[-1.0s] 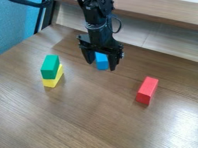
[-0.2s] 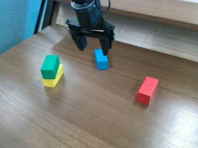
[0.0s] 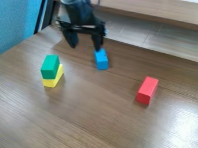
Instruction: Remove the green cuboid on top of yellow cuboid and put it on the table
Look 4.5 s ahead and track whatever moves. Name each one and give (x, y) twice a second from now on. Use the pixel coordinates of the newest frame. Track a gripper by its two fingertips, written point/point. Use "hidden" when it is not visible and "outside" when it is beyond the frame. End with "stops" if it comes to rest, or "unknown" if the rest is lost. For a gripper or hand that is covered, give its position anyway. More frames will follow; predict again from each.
green cuboid: (50, 67) (50, 67) (50, 67) (50, 67) (59, 68) (70, 70) (83, 76) (84, 90) (82, 98) (84, 98)
black robot gripper: (73, 48)/(98, 51) (45, 43)/(69, 44) (35, 53)/(59, 52) (34, 63)/(57, 63) (46, 68)/(67, 68) (61, 71)/(80, 73) (75, 79)/(92, 83) (76, 92)/(93, 97) (74, 101)/(90, 107) (75, 89)/(96, 95)

